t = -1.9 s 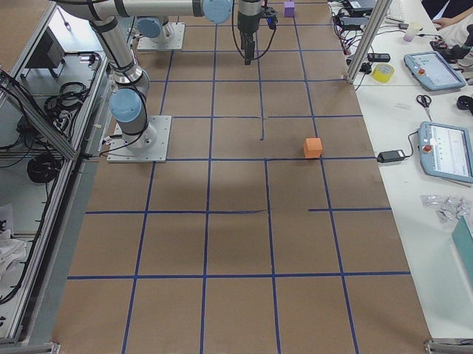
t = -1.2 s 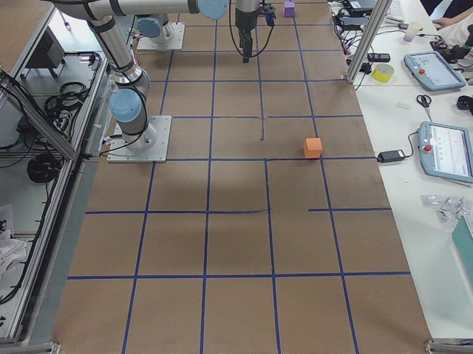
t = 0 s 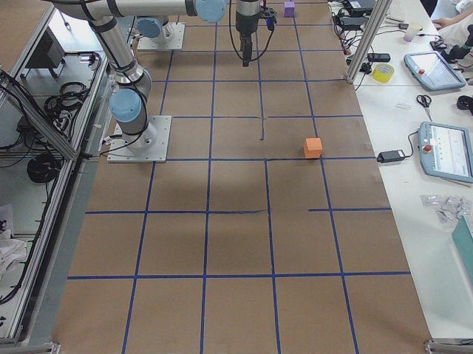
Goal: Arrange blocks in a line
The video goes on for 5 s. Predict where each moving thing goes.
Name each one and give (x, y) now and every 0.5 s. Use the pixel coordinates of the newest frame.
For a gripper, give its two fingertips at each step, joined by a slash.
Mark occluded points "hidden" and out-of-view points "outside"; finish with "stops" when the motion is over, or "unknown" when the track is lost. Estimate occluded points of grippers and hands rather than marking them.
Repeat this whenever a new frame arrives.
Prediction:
orange block: (313, 148) (313, 148) (313, 148) (313, 148) (313, 148) (313, 148) (313, 148) (313, 143) (315, 130) (308, 104) (297, 83)
robot's right gripper: (244, 52)/(246, 66) (249, 57)/(251, 71) (269, 82)/(272, 98) (294, 112)/(298, 128) (301, 129)/(305, 145) (306, 134)/(308, 150) (308, 138)/(311, 153) (308, 142)/(310, 155) (311, 135)/(313, 145) (304, 100)/(306, 109) (291, 79)/(293, 86)

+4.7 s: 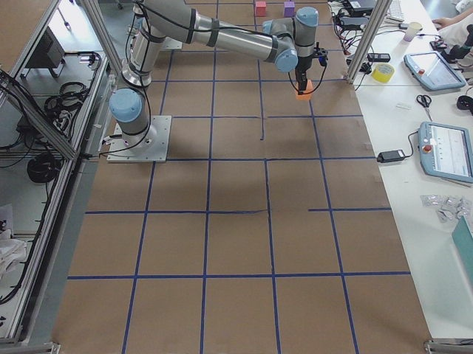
orange block: (304, 90) (292, 78) (287, 74) (283, 71) stops
robot's left gripper: outside outside outside outside outside outside outside outside outside (258, 0)/(260, 9) (272, 24)/(275, 34)
robot's right gripper: (298, 88)/(300, 95) (286, 76)/(288, 82) (280, 68)/(281, 75) (277, 67)/(278, 74) (277, 63)/(278, 73) (282, 52)/(283, 64) (278, 42)/(279, 55) (264, 42)/(268, 55) (254, 45)/(257, 59) (247, 46)/(249, 60) (248, 49)/(249, 62)

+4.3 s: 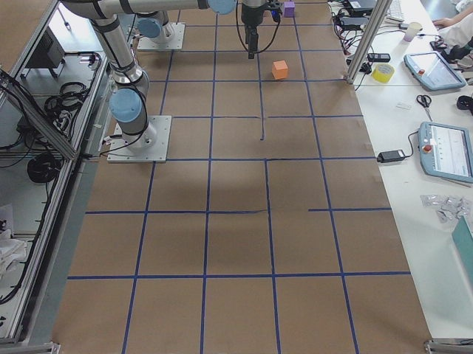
orange block: (279, 69) (279, 69) (279, 69) (279, 69) (279, 69) (279, 69) (278, 69) (281, 58) (282, 39) hidden hidden
robot's left gripper: outside/(254, 0) (267, 15)/(269, 24) (277, 39)/(281, 49) (279, 56)/(282, 67) (280, 61)/(284, 72) (282, 61)/(286, 72) (278, 65)/(281, 74) (278, 61)/(280, 68) (280, 38)/(282, 44) (272, 14)/(275, 19) (268, 3)/(271, 8)

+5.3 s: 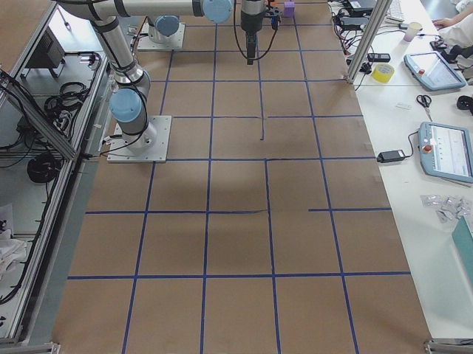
robot's left gripper: (270, 0)/(271, 5) (272, 0)/(273, 5) (274, 1)/(274, 5) (276, 4)/(275, 8) (275, 5)/(275, 10) (275, 7)/(275, 12) (275, 9)/(276, 14) (275, 10)/(275, 15) (275, 6)/(276, 13) outside outside

